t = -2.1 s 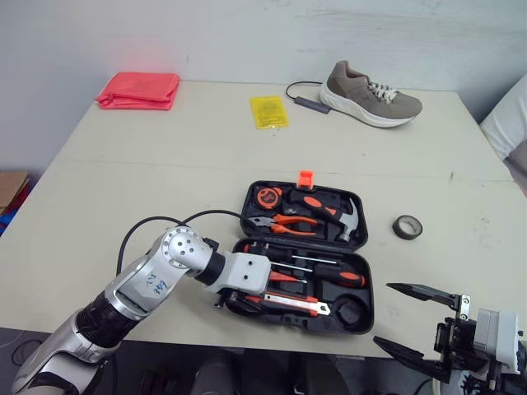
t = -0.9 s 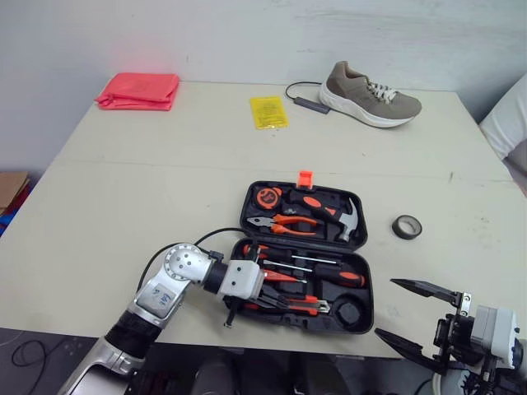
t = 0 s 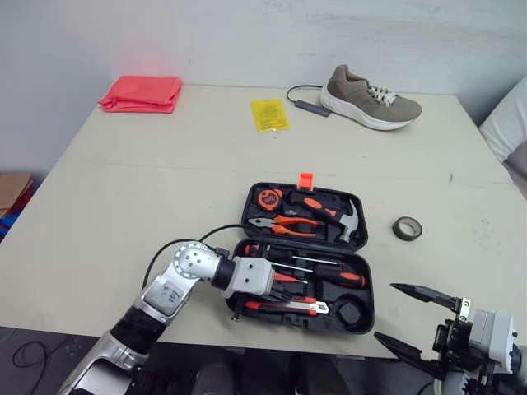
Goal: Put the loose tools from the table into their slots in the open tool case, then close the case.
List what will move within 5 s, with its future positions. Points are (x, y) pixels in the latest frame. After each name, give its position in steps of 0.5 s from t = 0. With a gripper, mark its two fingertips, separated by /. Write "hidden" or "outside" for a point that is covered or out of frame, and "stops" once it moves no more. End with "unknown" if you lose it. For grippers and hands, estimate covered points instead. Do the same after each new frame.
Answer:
black tape roll: (407, 227) (407, 227) (407, 227) (407, 227) (407, 227) (411, 227) (413, 228) (385, 253) (350, 294) (349, 305) (351, 309)
left gripper: (294, 296)/(291, 300) (282, 295)/(280, 300) (152, 195)/(175, 228) (127, 200)/(152, 228) (227, 189)/(236, 231) (257, 208)/(262, 255) (260, 213)/(264, 262) (260, 221)/(261, 272) (259, 233)/(257, 287) (259, 240)/(255, 295) (258, 243)/(254, 298)
right gripper: (390, 285)/(374, 334) (412, 280)/(390, 326) (516, 332)/(506, 383) (502, 279)/(504, 281) (431, 216)/(417, 253) (415, 222)/(405, 251) (409, 228)/(402, 246) (382, 260)/(378, 270) (348, 303)/(342, 315) (352, 315)/(348, 325) (355, 318)/(351, 329)

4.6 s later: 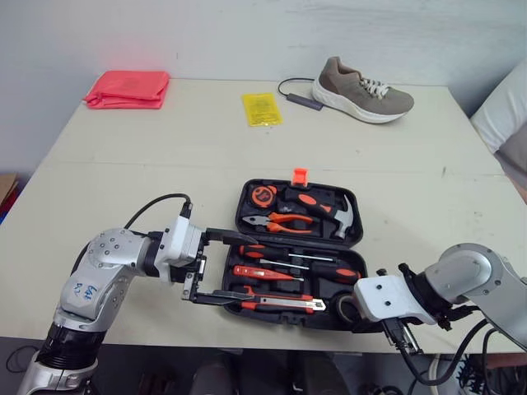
orange and black utility knife: (285, 304) (285, 304) (285, 304) (285, 304) (285, 304) (285, 304) (285, 304) (286, 304) (290, 297) (286, 279) (289, 277)
black tape roll: (349, 308) (351, 310) (353, 311) (354, 313) (355, 313) (352, 313) (352, 313) (356, 317) (355, 303) (349, 283) (352, 284)
black tool case: (301, 258) (301, 258) (301, 258) (301, 259) (303, 261) (304, 261) (304, 261) (304, 260) (305, 252) (301, 235) (305, 235)
left gripper: (259, 241)/(254, 297) (257, 243)/(254, 298) (256, 245)/(253, 299) (254, 245)/(252, 300) (248, 243)/(248, 295) (247, 241)/(246, 294) (233, 225)/(238, 271) (232, 230)/(233, 232) (251, 233)/(251, 237) (239, 215)/(243, 221) (210, 197)/(224, 209)
right gripper: (352, 318)/(349, 328) (355, 318)/(351, 329) (358, 318)/(354, 331) (357, 316)/(352, 330) (336, 309)/(335, 317) (331, 320)/(331, 324) (334, 306)/(334, 311) (383, 257)/(383, 260) (355, 244)/(355, 248) (360, 228)/(355, 234) (389, 213)/(371, 223)

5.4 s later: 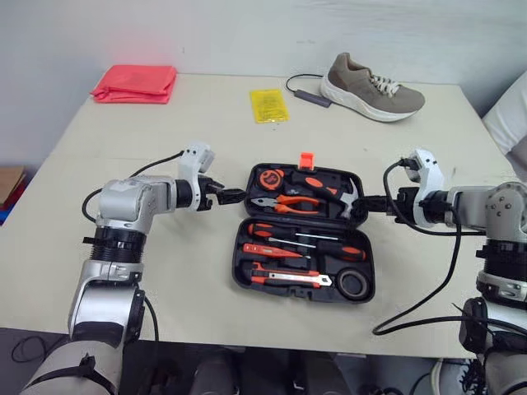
orange and black utility knife: (289, 277) (287, 276) (286, 273) (283, 266) (280, 258) hidden hidden hidden hidden hidden hidden
black tape roll: (352, 284) (350, 282) (348, 278) (344, 272) (340, 265) hidden hidden hidden hidden hidden hidden
black tool case: (305, 235) (302, 233) (301, 231) (301, 226) (301, 221) (300, 226) (300, 233) (300, 240) (300, 238) (301, 236) (307, 237)
left gripper: (247, 193)/(248, 197) (253, 196)/(253, 200) (249, 193)/(249, 197) (243, 189)/(244, 194) (237, 186)/(239, 191) (242, 185)/(244, 190) (250, 185)/(252, 189) (259, 185)/(259, 188) (251, 217)/(252, 220) (247, 237)/(247, 241) (269, 221)/(268, 225)
right gripper: (352, 201)/(352, 205) (347, 209)/(347, 213) (349, 206)/(348, 211) (359, 206)/(354, 210) (369, 205)/(361, 210) (363, 229)/(357, 233) (355, 258)/(351, 262) (346, 288)/(344, 291) (346, 253)/(345, 256) (352, 228)/(350, 231) (367, 242)/(366, 245)

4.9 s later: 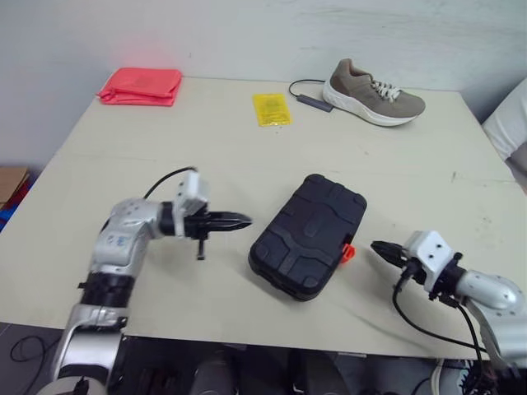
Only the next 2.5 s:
black tool case: (308, 237) (306, 237) (304, 238) (303, 238) (297, 236) (291, 235)
left gripper: (252, 219)/(252, 222) (336, 230)/(334, 235) (332, 228)/(330, 231) (328, 227)/(327, 230) stops
right gripper: (372, 243)/(371, 245) (348, 241)/(347, 244) (351, 257)/(349, 260) (346, 262)/(345, 266) (335, 248)/(334, 252) (333, 237)/(332, 240)

